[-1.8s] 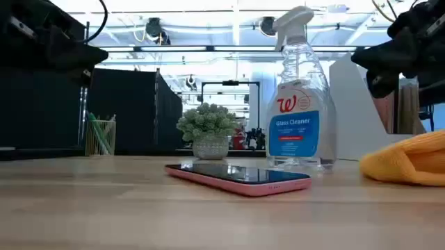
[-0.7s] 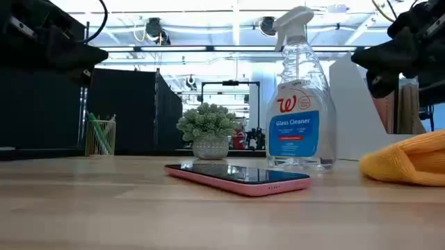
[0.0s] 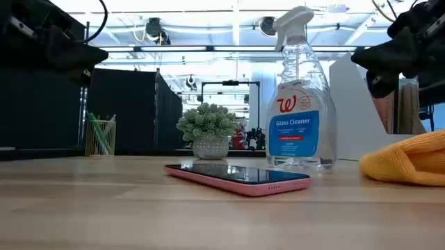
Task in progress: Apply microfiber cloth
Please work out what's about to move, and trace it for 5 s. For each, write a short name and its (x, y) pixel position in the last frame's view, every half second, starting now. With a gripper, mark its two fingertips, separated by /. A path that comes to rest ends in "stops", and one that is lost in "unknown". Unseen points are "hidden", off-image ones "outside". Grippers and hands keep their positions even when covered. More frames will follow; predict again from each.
pink smartphone: (238, 178) (238, 178) (238, 178) (238, 178) (238, 178) (238, 178) (238, 178) (238, 178) (228, 170) (217, 162) (220, 112)
glass cleaner spray bottle: (300, 95) (300, 95) (300, 95) (300, 95) (300, 95) (300, 95) (295, 97) (280, 97) stops
orange microfiber cloth: (414, 160) (414, 160) (414, 160) (414, 160) (414, 160) (414, 160) (414, 160) (407, 165) (399, 165) (391, 165) (390, 163)
left gripper: (108, 54)/(90, 85) (110, 54)/(90, 84) (111, 52)/(90, 82) (119, 38)/(93, 74) (141, 67)/(118, 89) (165, 108)/(147, 111) (169, 167)/(160, 182) (191, 156)/(167, 180) (211, 147)/(188, 172) (230, 139)/(209, 165) (229, 94)/(213, 108)
right gripper: (351, 58)/(374, 97) (351, 58)/(374, 97) (351, 58)/(374, 97) (351, 35)/(371, 85) (360, 52)/(373, 88) (372, 80)/(375, 95) (345, 140)/(327, 137) (310, 178)/(291, 169) (286, 180)/(270, 168) (263, 181)/(248, 167) (283, 105)/(288, 96)

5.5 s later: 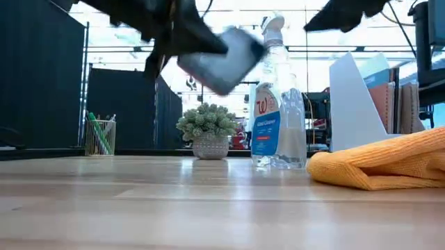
pink smartphone: (222, 61) (226, 7) (224, 3) (224, 1) (229, 1) (225, 23) (222, 44) (226, 38) (235, 47) (238, 42) (247, 49)
left gripper: (227, 50)/(217, 51) (228, 1)/(218, 2) (226, 0)/(217, 0) (226, 0)/(217, 0) (228, 0)/(219, 0) (225, 21)/(217, 22) (222, 43)/(215, 44) (226, 37)/(219, 39) (234, 47)/(227, 48) (238, 42)/(232, 44) (247, 47)/(240, 49)
right gripper: (304, 28)/(327, 25) (301, 3)/(323, 4) (293, 0)/(314, 2) (289, 0)/(309, 0) (285, 0)/(305, 0) (286, 16)/(307, 17) (288, 32)/(309, 35) (284, 32)/(284, 44) (271, 33)/(280, 43) (260, 33)/(255, 46) (260, 33)/(255, 44)

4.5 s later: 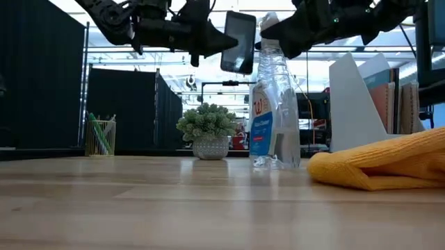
pink smartphone: (238, 42) (247, 49) (250, 53) (235, 53) (206, 50) (178, 88) (154, 138) (140, 171) (138, 177) (147, 177) (158, 179)
left gripper: (238, 42)/(232, 44) (247, 47)/(240, 49) (251, 51)/(244, 53) (235, 50)/(228, 52) (205, 48)/(198, 47) (173, 85)/(170, 82) (145, 134)/(149, 128) (150, 124)/(161, 127) (117, 128)/(124, 126) (113, 161)/(120, 156) (120, 174)/(127, 169)
right gripper: (260, 33)/(255, 46) (260, 33)/(255, 44) (265, 31)/(260, 43) (291, 23)/(283, 40) (330, 11)/(313, 43) (362, 50)/(338, 75) (388, 104)/(360, 113) (388, 112)/(357, 121) (389, 128)/(349, 130) (372, 119)/(339, 125) (379, 153)/(344, 150)

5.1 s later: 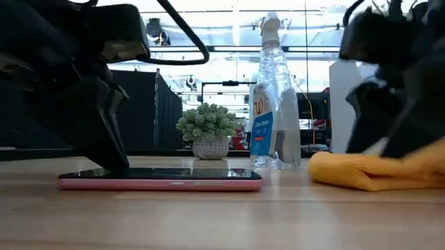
pink smartphone: (161, 179) (177, 182) (195, 181) (206, 181) (213, 181) stops
orange microfiber cloth: (390, 166) (382, 167) (257, 145) (255, 155) (275, 162) (330, 155) (350, 123) (298, 136) (327, 149) (303, 133) (274, 123)
left gripper: (121, 174)/(129, 169) (128, 176)/(138, 172) (142, 175)/(152, 171) (149, 175)/(159, 170) (154, 175)/(164, 170) stops
right gripper: (382, 163)/(346, 158) (379, 175)/(363, 163) (195, 138)/(202, 134) (186, 154)/(195, 151) (203, 166)/(211, 162) (273, 173)/(274, 166) (303, 136)/(300, 128) (238, 139)/(242, 134) (271, 161)/(271, 155) (241, 132)/(238, 124) (206, 112)/(205, 105)

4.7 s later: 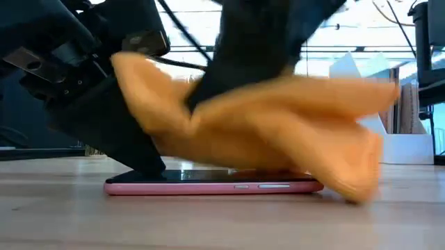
orange microfiber cloth: (259, 125) (284, 121) (310, 117) (345, 128) (387, 149) (394, 150) (393, 146) (390, 145) (377, 161) (345, 148) (301, 117)
left gripper: (155, 176)/(165, 169) (155, 176)/(165, 169) (154, 176)/(165, 169) (154, 176)/(164, 170) (153, 176)/(164, 170) (154, 177)/(164, 170) (154, 177)/(165, 170) (151, 178)/(162, 171) (130, 185)/(142, 176) (135, 169)/(147, 160) (159, 137)/(169, 131)
right gripper: (189, 112)/(186, 104) (217, 112)/(217, 105) (245, 112)/(248, 106) (292, 132)/(291, 125) (352, 166)/(343, 157) (370, 164)/(360, 156) (378, 154)/(368, 147) (379, 149)/(369, 142) (358, 167)/(346, 157) (317, 150)/(307, 140) (263, 111)/(257, 103)

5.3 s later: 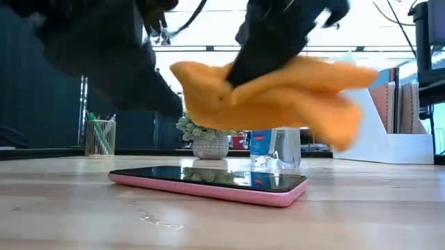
orange microfiber cloth: (275, 98) (290, 107) (304, 116) (286, 129) (313, 162) (311, 125) (301, 127) (291, 128) (290, 128) (295, 125) (320, 137)
left gripper: (174, 118)/(182, 113) (173, 138)/(181, 133) (171, 158)/(180, 152) (170, 174)/(179, 168) stops
right gripper: (231, 87)/(227, 81) (236, 97)/(235, 90) (241, 106)/(243, 99) (200, 112)/(206, 106) (263, 179)/(263, 169) (232, 117)/(235, 110) (224, 119)/(227, 111) (216, 120)/(220, 113) (217, 120)/(221, 113) (224, 119)/(228, 112) (255, 138)/(256, 131)

